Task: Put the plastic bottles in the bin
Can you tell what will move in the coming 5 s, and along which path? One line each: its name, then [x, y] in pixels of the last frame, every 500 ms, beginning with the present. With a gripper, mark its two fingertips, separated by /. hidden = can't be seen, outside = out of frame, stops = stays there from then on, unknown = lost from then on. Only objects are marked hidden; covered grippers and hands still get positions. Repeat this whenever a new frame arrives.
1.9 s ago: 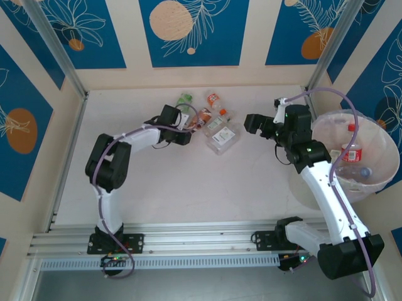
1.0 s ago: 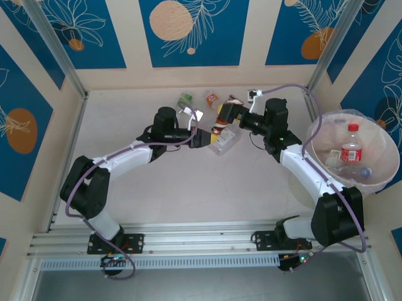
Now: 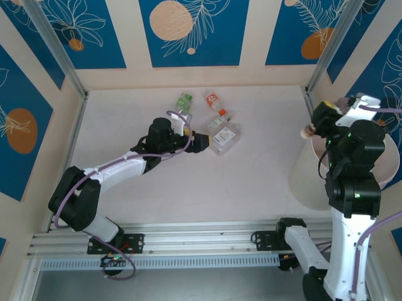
brown-label bottle: [325, 117] hidden hidden [319, 143] [319, 144] hidden hidden hidden hidden hidden [321, 144]
green-label bottle: [183, 105] [183, 105] [183, 105] [183, 105] [183, 105] [183, 105] [183, 105] [184, 105] [185, 105] [185, 107] [199, 96]
robot's left gripper: [196, 133]/[210, 138] [193, 132]/[209, 137] [195, 128]/[211, 130] [195, 129]/[211, 131] [186, 121]/[205, 121] [168, 113]/[188, 113] [171, 105]/[191, 105] [174, 108]/[191, 108] [178, 108]/[191, 108] [182, 110]/[191, 110] [192, 103]/[202, 104]
robot's right gripper: [326, 102]/[341, 107] [349, 110]/[363, 116] [337, 123]/[352, 128] [329, 119]/[353, 129] [320, 111]/[348, 123] [290, 111]/[313, 114] [244, 125]/[262, 119] [244, 126]/[265, 120] [248, 127]/[270, 121] [250, 128]/[272, 124] [250, 126]/[272, 124]

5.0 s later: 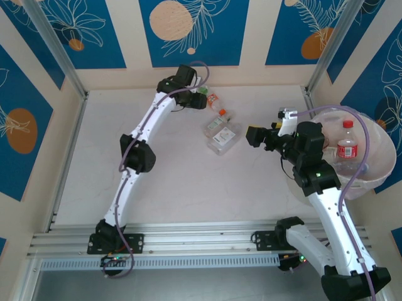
green-label bottle: [199, 96] [205, 107] [212, 119] [214, 123] [215, 124] hidden hidden hidden hidden hidden hidden
robot's left gripper: [192, 103]/[203, 104] [193, 97]/[203, 99] [213, 124]/[220, 131] [215, 124]/[221, 133] [214, 122]/[226, 140] [189, 127]/[208, 138] [179, 122]/[199, 127] [177, 122]/[198, 126] [175, 123]/[196, 126] [177, 126]/[197, 129] [190, 126]/[209, 128]
robot's right gripper: [250, 126]/[272, 124] [245, 114]/[264, 117] [230, 109]/[240, 116] [216, 112]/[225, 116] [230, 113]/[238, 115] [338, 100]/[359, 105] [371, 125]/[389, 131] [346, 129]/[376, 135] [328, 122]/[357, 132] [315, 126]/[341, 139] [286, 114]/[309, 116]

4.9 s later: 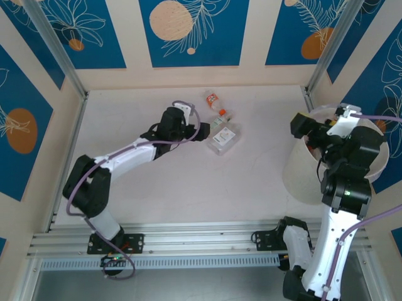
clear bottle with green neck band: [217, 123] [217, 123] [218, 122] [219, 122] [218, 122] [216, 122] [227, 112] [236, 116] [247, 124] [300, 124] [332, 130]
robot's left gripper: [187, 124]/[207, 127] [199, 124]/[216, 128] [206, 121]/[217, 126] [204, 118]/[219, 126] [205, 123]/[218, 130] [208, 128]/[217, 133] [215, 119]/[224, 124] [228, 128]/[233, 132] [236, 137]/[239, 143] [228, 137]/[235, 149] [220, 131]/[231, 143]
robot's right gripper: [300, 113]/[326, 120] [261, 123]/[280, 118] [261, 124]/[282, 119] [262, 125]/[283, 120] [263, 127]/[284, 122] [264, 126]/[286, 122] [267, 119]/[287, 124] [246, 109]/[257, 117] [249, 107]/[256, 111] [300, 101]/[310, 104] [355, 110]/[366, 118]

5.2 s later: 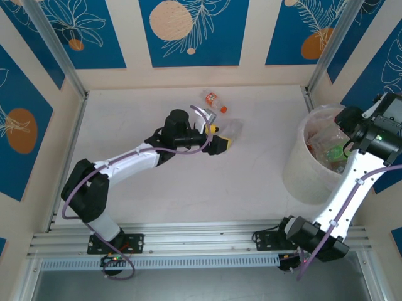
clear bottle with green neck band: [333, 135] [317, 132] stops
flat clear bottle with white label: [230, 135] [230, 135] [230, 135] [230, 135] [229, 135] [229, 135] [229, 136] [230, 137] [238, 132] [241, 130] [242, 129]
robot's left gripper: [218, 129]/[230, 141] [219, 127]/[232, 137] [218, 130]/[232, 138] [218, 131]/[232, 138] [218, 130]/[233, 136] [213, 131]/[230, 140] [221, 133]/[235, 146] [222, 139]/[231, 145] [228, 135]/[236, 142] [233, 128]/[239, 135] [235, 130]/[240, 138]
robot's right gripper: [345, 116]/[354, 125] [334, 110]/[354, 130] [334, 117]/[352, 133] [334, 121]/[352, 138] [323, 125]/[342, 141] [328, 119]/[351, 138] [325, 117]/[349, 135] [311, 113]/[333, 128] [302, 111]/[320, 125] [264, 111]/[276, 119] [251, 106]/[261, 111]

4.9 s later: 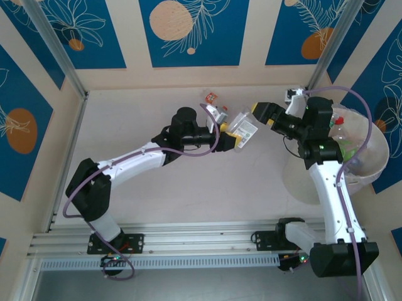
clear bottle with green neck band: [320, 133] [320, 133] [320, 133] [319, 133] [319, 133] [319, 133] [323, 133] [324, 132] hidden hidden [327, 129]
flat clear bottle with white label: [242, 129] [242, 130] [303, 119] [332, 136] [330, 145] [328, 149] [331, 147] [332, 147] hidden [336, 146] [336, 146]
robot's left gripper: [235, 130]/[240, 138] [235, 131]/[240, 140] [227, 126]/[237, 143] [221, 124]/[232, 140] [220, 127]/[232, 141] [217, 124]/[231, 136] [216, 124]/[231, 134] [203, 115]/[222, 115] [202, 118]/[221, 111] [210, 114]/[227, 106] [200, 110]/[220, 107]
robot's right gripper: [253, 107]/[263, 113] [252, 106]/[255, 107] [321, 92]/[329, 96] [353, 109]/[363, 115] [343, 124]/[362, 137] [319, 116]/[344, 131] [320, 122]/[344, 138] [310, 116]/[334, 131] [289, 109]/[312, 120] [271, 104]/[290, 110] [233, 88]/[252, 96]

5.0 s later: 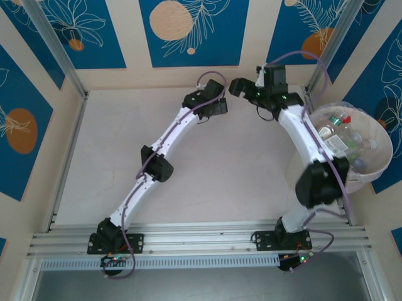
small orange-cap bottle: hidden [214, 102] [214, 102] [216, 102] [218, 102] [220, 102] [221, 102] [247, 106] [311, 116] [362, 124] hidden
robot's left gripper: [200, 110]/[220, 106] [184, 101]/[204, 94] [196, 104]/[209, 93] [196, 103]/[208, 92] [204, 102]/[214, 91] [205, 104]/[216, 94] [194, 90]/[208, 80] [180, 88]/[197, 80] [179, 111]/[193, 103] stops
robot's right gripper: [233, 87]/[252, 95] [216, 89]/[232, 94] [212, 99]/[226, 106] [206, 109]/[215, 113] [209, 110]/[215, 113] [213, 114]/[218, 116] [220, 115]/[225, 116] [235, 115]/[241, 115] [314, 120]/[322, 124] [338, 150]/[345, 156] [340, 145]/[348, 150]

